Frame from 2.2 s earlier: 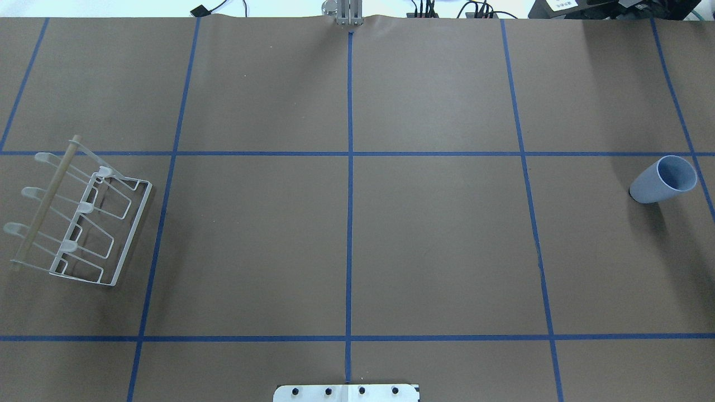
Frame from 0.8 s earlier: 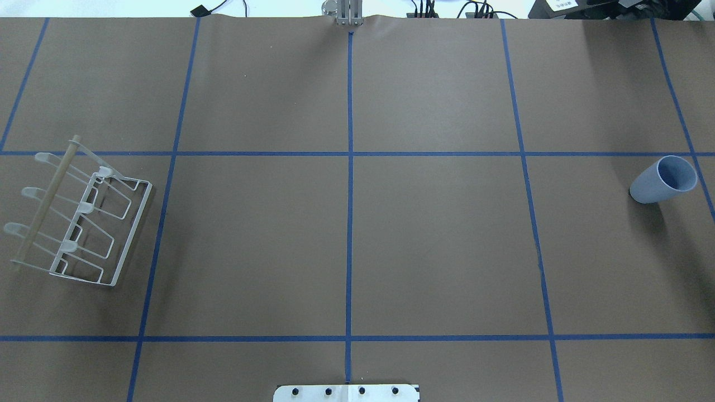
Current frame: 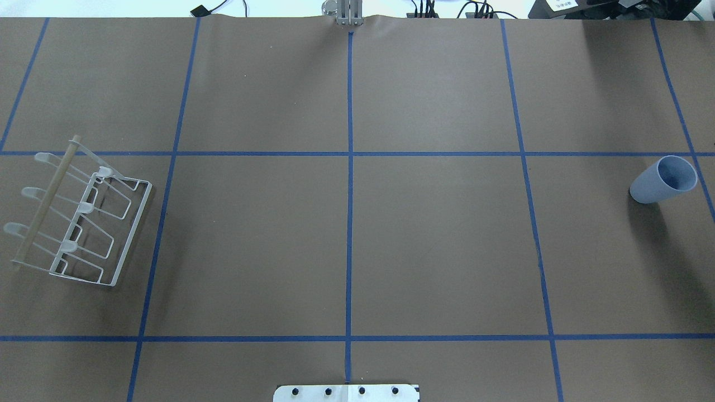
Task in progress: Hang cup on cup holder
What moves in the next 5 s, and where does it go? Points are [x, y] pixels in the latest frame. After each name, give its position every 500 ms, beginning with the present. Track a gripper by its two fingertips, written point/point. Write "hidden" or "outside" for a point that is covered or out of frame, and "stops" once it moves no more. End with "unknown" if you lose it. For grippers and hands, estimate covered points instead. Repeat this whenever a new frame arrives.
light blue cup: [663, 180] [663, 180] [663, 180] [663, 180] [660, 178] [639, 158] [608, 129] [565, 116] [540, 120] [525, 135] [495, 149]
robot's left gripper: outside outside outside outside outside outside outside outside outside [45, 89]/[51, 70] [147, 110]/[140, 78]
robot's right gripper: outside [692, 173]/outside [681, 176]/outside [673, 175]/[703, 164] [677, 175]/[684, 172] [666, 160]/[667, 160] [631, 128]/[633, 128] [585, 119]/[586, 119] [565, 130]/[566, 131] [552, 143]/[553, 144] [517, 157]/[516, 158]

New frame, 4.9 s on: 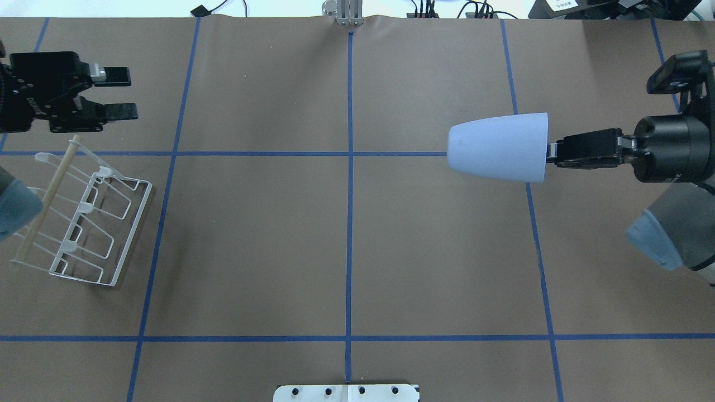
light blue cup: [499, 147] [463, 164] [426, 180] [398, 194] [394, 202] [392, 206] [393, 209] [394, 213] [391, 213] [375, 200] [347, 150]
robot's left gripper: [136, 109]/[131, 79] [242, 123]/[231, 77] [312, 172]/[305, 126] [341, 205]/[337, 160] [354, 221]/[351, 177] [359, 229]/[357, 185] [362, 229]/[360, 188] [366, 227]/[366, 194] [363, 232]/[363, 199] [352, 221]/[351, 188] [334, 191]/[334, 157]
robot's right gripper: [522, 155]/[522, 155] [471, 172]/[470, 173] [433, 184]/[432, 185] [420, 201]/[420, 201] [417, 208]/[417, 209] [415, 212]/[415, 212] [413, 215]/[413, 216] [414, 215]/[412, 218] [433, 210]/[422, 220] [455, 205]/[445, 215] [516, 140]/[508, 157]

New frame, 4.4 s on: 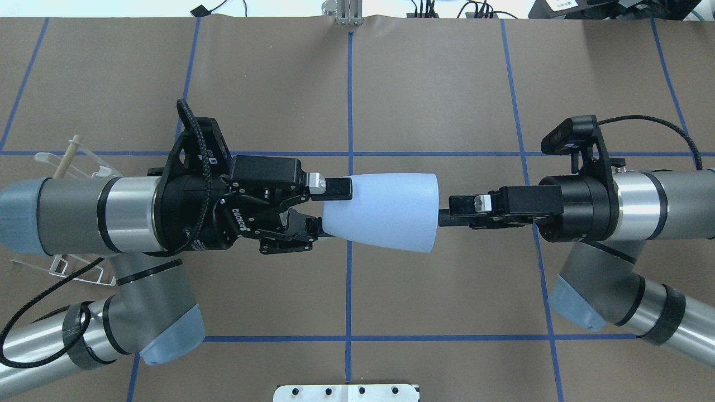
light blue cup: [381, 211] [353, 160] [322, 114] [252, 111] [182, 108] [116, 108] [111, 143] [108, 146] [101, 145] [101, 151] [103, 158]
robot's left gripper: [354, 226]/[353, 193] [343, 203]/[343, 170] [299, 129]/[303, 93] [252, 86]/[273, 57] [145, 62]/[183, 48] [76, 95]/[122, 98] [82, 132]/[124, 137] [79, 130]/[120, 137] [73, 129]/[112, 137] [72, 133]/[110, 141] [75, 140]/[112, 149]
robot's right gripper: [449, 207]/[439, 218] [502, 159]/[492, 175] [559, 71]/[563, 91] [604, 30]/[627, 50] [664, 54]/[706, 54] [698, 118]/outside [712, 142]/outside outside stops

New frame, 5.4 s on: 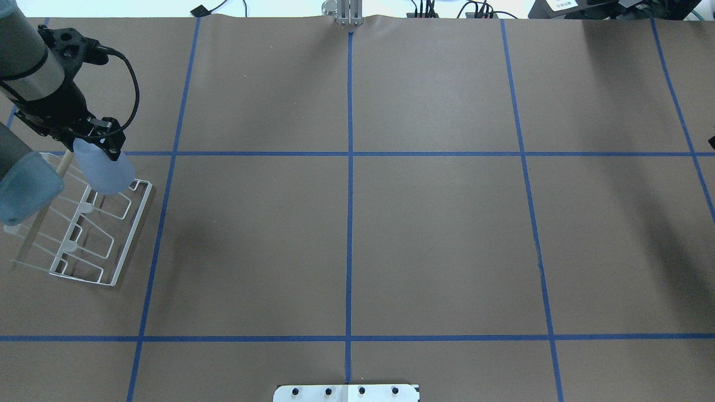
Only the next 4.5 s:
light blue cup: [104, 163] [109, 171] [113, 179] [118, 187] stops
robot's left gripper: [81, 149]/[117, 157] [79, 155]/[116, 163] [69, 153]/[116, 164] [34, 126]/[83, 137] outside/[1, 113] outside outside outside outside outside
robot's right gripper: [714, 148]/outside outside [711, 145]/outside outside outside outside outside outside outside outside

